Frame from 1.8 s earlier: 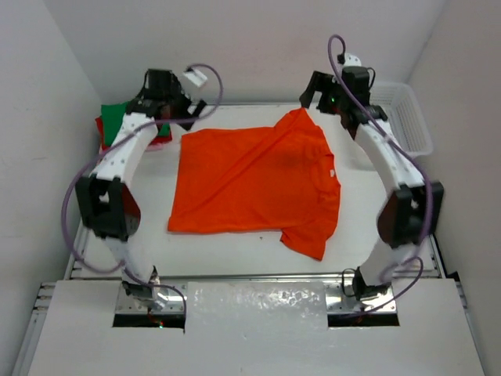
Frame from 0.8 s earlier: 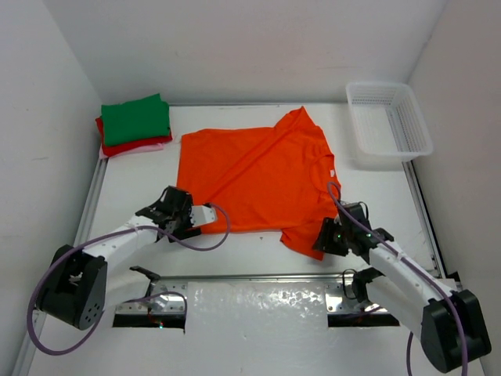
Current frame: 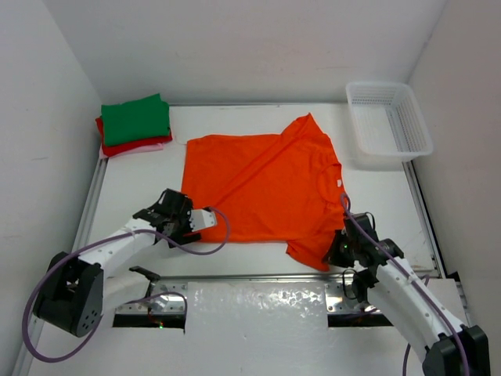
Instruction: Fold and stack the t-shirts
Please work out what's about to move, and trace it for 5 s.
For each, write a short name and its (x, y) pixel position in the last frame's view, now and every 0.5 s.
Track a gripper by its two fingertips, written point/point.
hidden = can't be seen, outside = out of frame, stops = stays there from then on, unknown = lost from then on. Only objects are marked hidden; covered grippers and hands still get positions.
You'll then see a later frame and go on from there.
robot's left gripper: (177, 216)/(182, 238) (178, 228)/(179, 247) (177, 227)/(177, 229) (176, 229)/(176, 231) (189, 203)/(189, 204) (187, 202)/(188, 204) (184, 193)/(187, 195) (178, 160)/(184, 165) (200, 198)/(202, 201) (195, 181)/(197, 184) (176, 169)/(183, 176)
robot's right gripper: (323, 260)/(323, 260) (322, 259)/(323, 259) (327, 247)/(327, 247) (336, 257)/(337, 257) (339, 221)/(339, 221) (337, 205)/(337, 205) (335, 199)/(335, 199) (332, 187)/(338, 188) (334, 204)/(339, 205) (333, 218)/(337, 219) (336, 206)/(355, 211)

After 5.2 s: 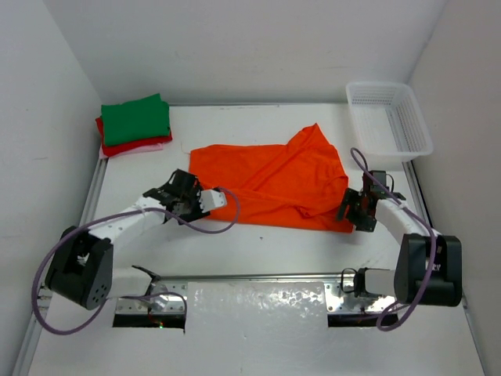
orange t-shirt: (271, 184) (271, 184) (266, 201) (265, 202) (265, 203) (265, 204) (265, 205) (263, 208) (260, 217) (261, 221) (261, 222)
robot's left gripper: (188, 204)/(191, 216) (186, 208)/(187, 211) (177, 235)/(177, 238) (159, 172)/(160, 174) (174, 168)/(184, 172) (177, 173)/(187, 175) (188, 175)/(189, 175) (179, 174)/(180, 174) (174, 197)/(175, 198) (174, 184)/(176, 186) (162, 216)/(165, 222)
robot's right gripper: (337, 220)/(355, 227) (338, 221)/(340, 222) (340, 237)/(341, 237) (352, 181)/(355, 182) (316, 129)/(328, 131) (304, 139)/(312, 141) (304, 144)/(305, 144) (324, 159)/(325, 159) (327, 211)/(327, 211) (328, 207)/(328, 207) (329, 212)/(329, 212)

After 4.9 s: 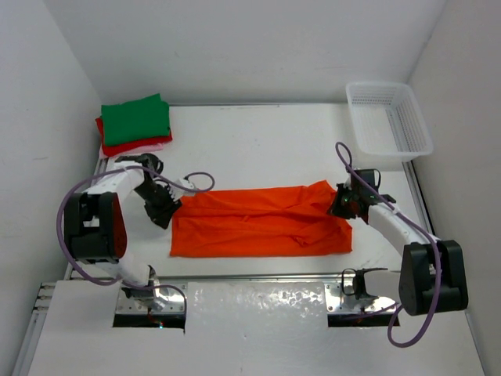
robot's left gripper: (166, 222)/(168, 227) (171, 193)/(178, 197) (178, 204)/(184, 207) (179, 192)/(180, 193) (180, 179)/(181, 180) (174, 216)/(175, 217) (165, 185)/(177, 201) (195, 178)/(205, 192) (186, 196)/(197, 207) (185, 197)/(196, 208) (217, 170)/(226, 184)
robot's right gripper: (328, 212)/(329, 212) (329, 214)/(329, 214) (329, 215)/(329, 215) (330, 213)/(331, 213) (331, 190)/(332, 190) (331, 223)/(331, 223) (326, 222)/(334, 224) (332, 189)/(339, 189) (304, 209)/(305, 209) (299, 230)/(299, 230) (309, 232)/(310, 232)

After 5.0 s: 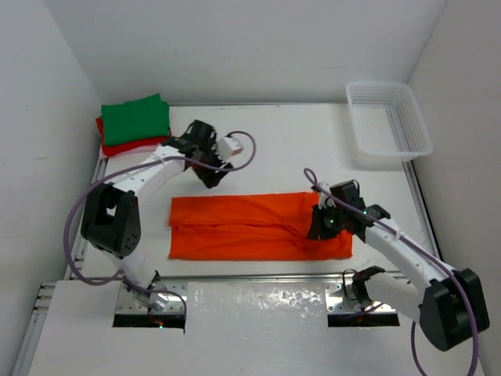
robot's left gripper: (210, 171)/(220, 185) (285, 203)/(288, 222) (294, 216)/(294, 230) (294, 225)/(294, 227) (295, 223)/(295, 224) (293, 225)/(291, 232) (288, 220)/(282, 244) (191, 168)/(207, 181) (187, 192)/(190, 194) (181, 191)/(187, 195) (170, 178)/(181, 185)
robot's right gripper: (308, 236)/(308, 236) (322, 223)/(327, 225) (323, 231)/(332, 235) (325, 234)/(327, 235) (328, 234)/(329, 234) (327, 245)/(328, 245) (334, 218)/(342, 221) (332, 203)/(341, 207) (335, 201)/(336, 201) (335, 188)/(341, 191) (342, 217)/(353, 222)

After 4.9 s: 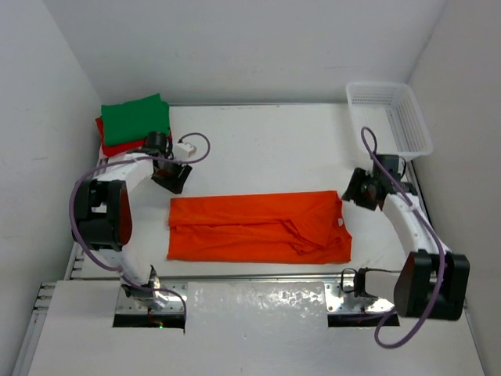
orange t-shirt: (260, 228) (259, 229) (250, 217) (255, 191) (259, 175) (259, 173) (259, 173) (259, 173) (272, 181) (275, 187) (275, 188)
robot's left gripper: (171, 185)/(182, 192) (173, 176)/(184, 183) (154, 177)/(167, 183) (153, 176)/(166, 182) (170, 181)/(182, 187) (168, 168)/(181, 175) (167, 169)/(182, 179) (167, 170)/(182, 180) (222, 197)/(224, 215) (234, 246)/(220, 259) (241, 247)/(234, 253)
robot's right gripper: (343, 198)/(356, 203) (338, 247)/(343, 250) (332, 206)/(333, 207) (310, 138)/(313, 138) (298, 112)/(318, 115) (295, 111)/(322, 115) (267, 238)/(289, 241) (261, 241)/(264, 242) (294, 249)/(294, 249) (295, 260)/(302, 261) (292, 257)/(297, 258)

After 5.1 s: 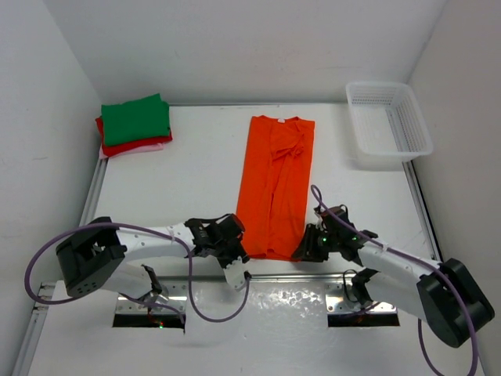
orange t-shirt: (275, 188) (276, 185) (281, 165) (282, 159) (281, 156) (280, 156) (280, 156) (280, 156) (280, 155) (277, 169) (274, 197)
robot's left gripper: (241, 248)/(236, 253) (252, 237)/(251, 238) (258, 176)/(258, 178) (256, 155)/(256, 156) (252, 152)/(253, 154) (239, 121)/(247, 131) (253, 160)/(250, 177) (252, 189)/(246, 206) (252, 189)/(252, 190) (244, 204)/(244, 205) (232, 238)/(231, 239)
robot's right gripper: (292, 256)/(297, 258) (296, 237)/(296, 237) (307, 186)/(307, 187) (309, 162)/(309, 162) (306, 161)/(307, 162) (312, 135)/(319, 137) (310, 179)/(323, 182) (305, 194)/(317, 199) (305, 196)/(306, 196) (307, 210)/(307, 210) (303, 248)/(303, 248)

